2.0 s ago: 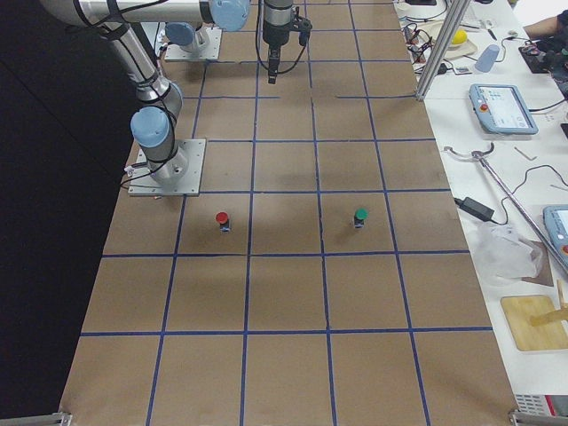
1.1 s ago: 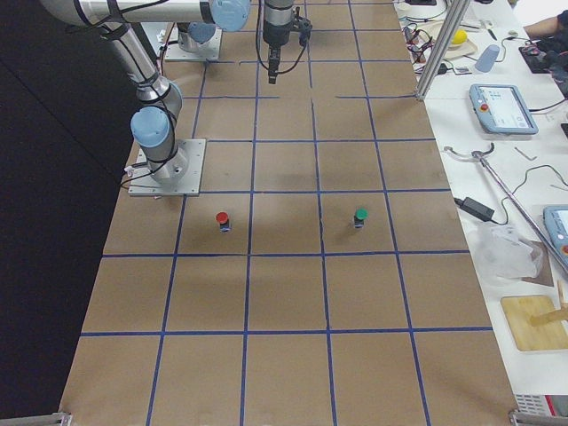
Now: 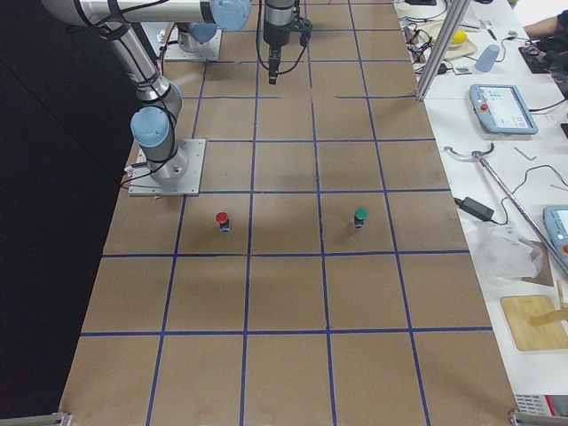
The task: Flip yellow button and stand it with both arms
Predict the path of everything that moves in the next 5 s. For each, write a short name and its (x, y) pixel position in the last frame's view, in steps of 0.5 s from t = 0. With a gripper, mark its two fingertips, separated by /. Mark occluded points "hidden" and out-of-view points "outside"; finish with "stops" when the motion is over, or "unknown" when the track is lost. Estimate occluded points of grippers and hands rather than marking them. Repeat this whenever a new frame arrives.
robot's left gripper: (292, 11)/(294, 19) (293, 14)/(294, 18) (296, 14)/(297, 18) (301, 28)/(304, 26) (308, 30)/(311, 21) (313, 18)/(314, 6) (303, 14)/outside (302, 8)/outside stops
robot's right gripper: (274, 66)/(272, 83) (274, 67)/(272, 84) (276, 67)/(274, 85) (279, 68)/(275, 86) (286, 55)/(278, 76) (305, 28)/(288, 51) (317, 4)/(296, 26) outside/(297, 21) outside/(297, 12) outside/(300, 7) outside/(305, 4)

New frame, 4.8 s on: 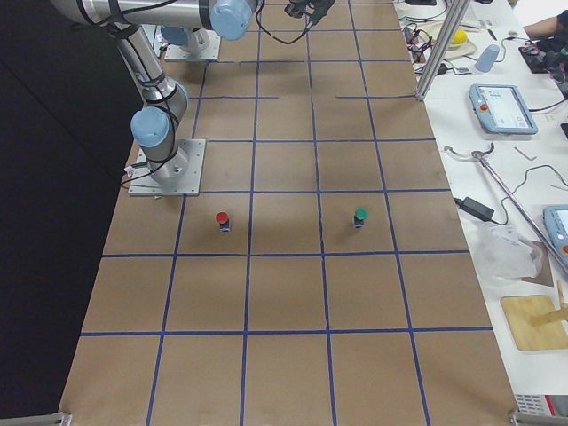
yellow push button: hidden hidden hidden (312, 36) (295, 90) (281, 134) hidden hidden hidden hidden hidden
robot's left gripper: (302, 6)/outside (301, 9)/outside (298, 11)/outside (306, 20)/outside (302, 21)/(308, 15) (303, 7)/(305, 17) outside/(304, 2) outside stops
robot's right gripper: outside/(304, 5) outside/(305, 4) (319, 0)/(311, 11) (319, 26)/(312, 37) (301, 74)/(299, 86) (282, 125)/(286, 136) (281, 165)/(289, 173) (280, 190)/(289, 198) (284, 201)/(293, 208) (284, 204)/(293, 211) (284, 205)/(293, 213)

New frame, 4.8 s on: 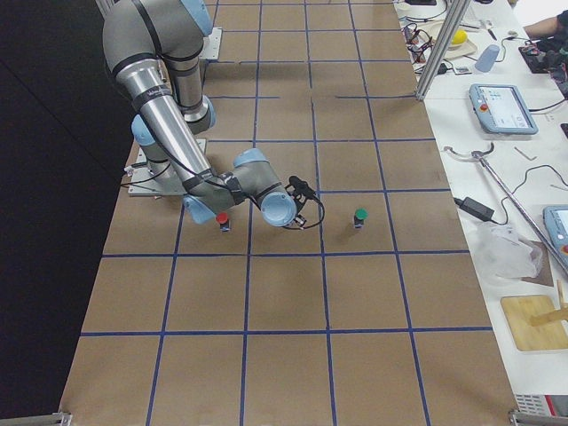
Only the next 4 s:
robot's right gripper: (284, 205)/(292, 212) (281, 203)/(298, 218) (280, 198)/(298, 217) (276, 173)/(292, 196) (277, 119)/(284, 143) (281, 92)/(279, 114) (281, 70)/(274, 90) (279, 61)/(275, 79) (276, 61)/(272, 80)

